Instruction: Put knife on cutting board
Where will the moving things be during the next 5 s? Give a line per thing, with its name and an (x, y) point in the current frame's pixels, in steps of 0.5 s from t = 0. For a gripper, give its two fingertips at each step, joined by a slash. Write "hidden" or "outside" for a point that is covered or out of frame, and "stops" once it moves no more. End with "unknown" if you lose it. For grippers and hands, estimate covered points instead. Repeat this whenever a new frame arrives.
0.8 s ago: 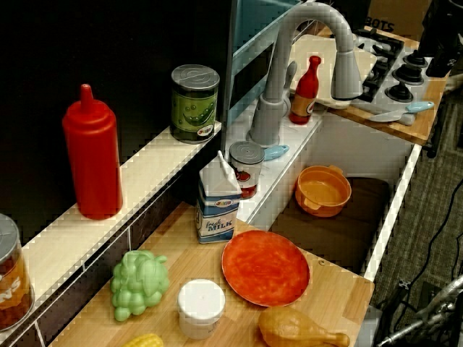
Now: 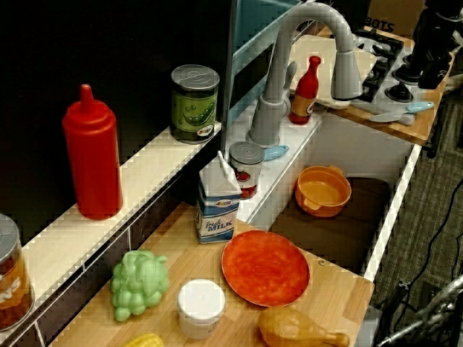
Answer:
toy knife with blue handle: (403, 111) (403, 111) (403, 111) (403, 111) (403, 111) (403, 111) (402, 111) (399, 111) (396, 111) (411, 95) (425, 79)
black robot gripper: (426, 87)/(412, 67) (419, 95)/(403, 74) (415, 101)/(399, 81) (416, 105)/(400, 86) (417, 109)/(402, 90) (410, 115)/(397, 97) (404, 118)/(393, 102) (400, 116)/(392, 104) (396, 114)/(391, 107) (409, 98)/(404, 90) (422, 81)/(417, 74)

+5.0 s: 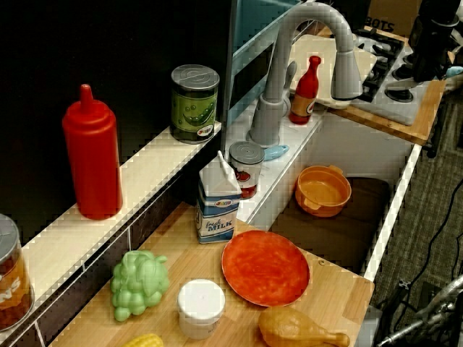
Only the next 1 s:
toy knife with blue handle: (425, 79) (394, 66) (364, 54)
black robot gripper: (422, 81)/(417, 74) (394, 69)/(389, 62) (365, 57)/(360, 50)

